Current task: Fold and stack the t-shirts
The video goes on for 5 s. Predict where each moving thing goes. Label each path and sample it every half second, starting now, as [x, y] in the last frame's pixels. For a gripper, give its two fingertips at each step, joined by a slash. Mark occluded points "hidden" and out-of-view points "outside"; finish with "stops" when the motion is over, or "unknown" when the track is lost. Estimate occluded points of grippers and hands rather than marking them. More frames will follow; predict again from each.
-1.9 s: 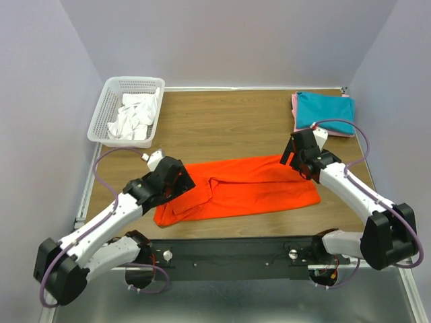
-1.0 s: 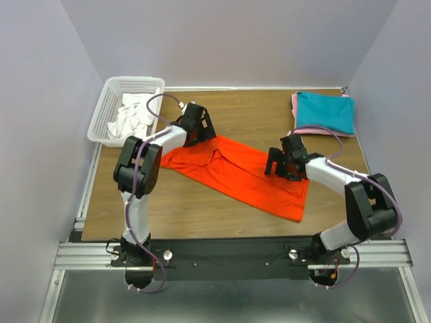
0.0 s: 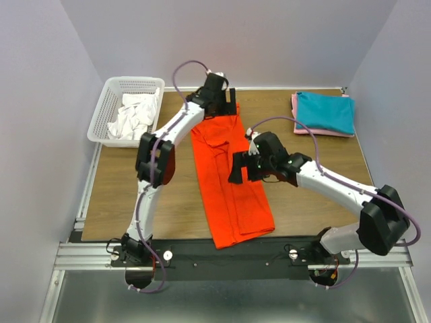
orange t-shirt: [228, 176] [229, 177] [231, 173] [236, 163] [236, 159] stops
robot's left gripper: [214, 113]/[233, 112] [173, 141]/[194, 135] [179, 164]/[199, 159] [185, 168]/[204, 164] [191, 195]/[210, 193] [186, 195]/[205, 190] [183, 196]/[201, 191] [183, 197]/[201, 192] [182, 197]/[201, 192] [183, 198]/[202, 193] [186, 203]/[205, 199]
robot's right gripper: [229, 180]/[247, 176] [211, 132]/[229, 128] [214, 129]/[231, 124] [230, 119]/[248, 116] [229, 118]/[246, 113] [211, 165]/[230, 160] [214, 212]/[228, 210] [212, 216]/[222, 213] [218, 214]/[218, 214] [216, 209]/[216, 209] [226, 216]/[226, 216]

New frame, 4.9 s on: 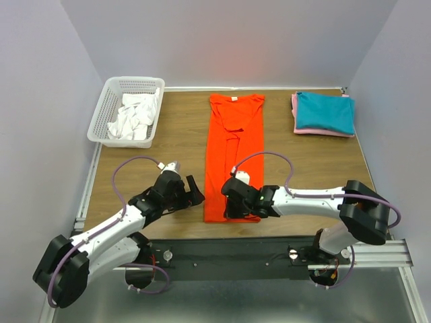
orange t-shirt: [234, 159] [234, 159] [234, 159] [234, 159] [235, 161] [235, 159] [235, 149] [235, 141] [235, 138] stops
robot's left gripper: [186, 202]/[204, 197] [193, 209]/[211, 206] [203, 217]/[212, 216] [209, 218]/[209, 218] [210, 221]/[210, 221] [212, 217]/[212, 217] [220, 182]/[220, 182] [214, 151]/[214, 151] [215, 138]/[215, 138] stops
robot's right gripper: [225, 215]/[225, 215] [216, 213]/[236, 213] [237, 210]/[257, 213] [251, 213]/[267, 217] [260, 218]/[262, 219] [259, 218]/[259, 218] [254, 182]/[254, 182] [258, 155]/[258, 155] [260, 144]/[260, 144] [257, 140]/[257, 140] [258, 141]/[258, 141]

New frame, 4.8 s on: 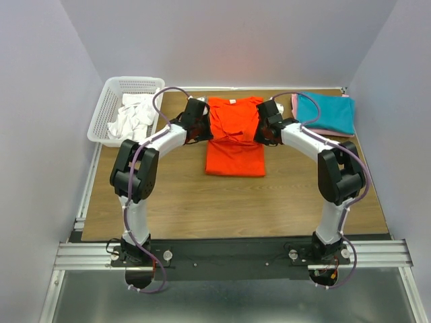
orange t-shirt: [235, 137] [235, 137] [235, 137] [235, 137] [235, 137] [235, 137] [235, 144] [234, 156] [232, 159] [230, 157] [230, 155]
robot's left gripper: [212, 137]/[212, 137] [204, 133]/[221, 131] [196, 145]/[215, 143] [197, 171]/[211, 169] [207, 171]/[207, 171] [209, 171]/[209, 171] [209, 172]/[209, 172] [204, 188]/[204, 188] [197, 171]/[197, 171] [196, 148]/[196, 148] [198, 130]/[198, 130]
robot's right gripper: [258, 141]/[258, 141] [250, 134]/[268, 139] [252, 144]/[271, 149] [254, 165]/[273, 172] [255, 167]/[272, 174] [259, 174]/[266, 177] [262, 178]/[262, 178] [263, 195]/[263, 195] [265, 184]/[265, 184] [266, 163]/[266, 163] [267, 148]/[267, 148]

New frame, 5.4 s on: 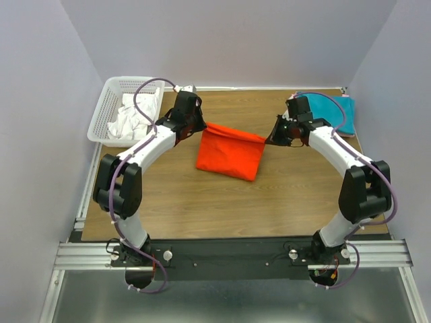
orange t-shirt: [230, 152] [230, 151] [230, 150] [229, 150] [225, 153] [222, 156] [221, 156] [220, 156] [227, 151] [263, 133] [281, 115]
robot's left gripper: [203, 124]/[203, 124] [204, 125]/[204, 125] [194, 123]/[212, 119] [206, 152]/[224, 150] [199, 166]/[217, 162] [175, 140]/[196, 134] [158, 156]/[178, 147] [157, 157]/[177, 147] [156, 157]/[177, 147] [155, 162]/[175, 151] [151, 161]/[170, 150]
robot's right gripper: [267, 142]/[267, 142] [262, 140]/[263, 140] [251, 133]/[268, 138] [234, 166]/[249, 169] [238, 168]/[253, 171] [242, 142]/[260, 144] [241, 152]/[254, 153] [234, 153]/[244, 152] [242, 147]/[242, 147] [281, 128]/[281, 128] [292, 102]/[292, 102]

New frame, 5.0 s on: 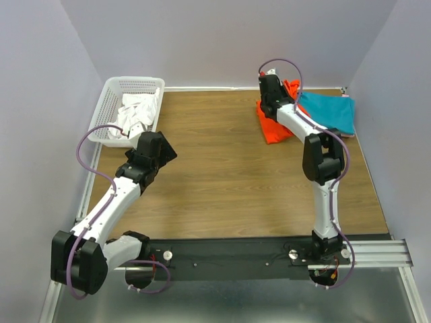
orange t-shirt: [281, 114] [297, 102] [305, 91] [310, 80] [310, 77] [309, 88] [316, 94] [321, 104] [325, 107] stops
robot's left gripper: [150, 161]/[170, 150] [148, 161]/[167, 149] [147, 159]/[166, 147] [148, 159]/[166, 147] [148, 156]/[167, 144] [149, 156]/[168, 144] [152, 158]/[171, 147] [153, 155]/[172, 144] [153, 152]/[172, 141] [147, 146]/[166, 134] [152, 152]/[170, 141]
robot's right gripper: [293, 101]/[293, 101] [302, 92]/[303, 92] [311, 81]/[312, 80] [316, 69]/[317, 69] [319, 61]/[319, 61] [314, 75]/[314, 75] [331, 83]/[332, 83] [334, 96]/[335, 96] [327, 98]/[349, 98] [318, 88]/[341, 96] [305, 154]/[323, 165]

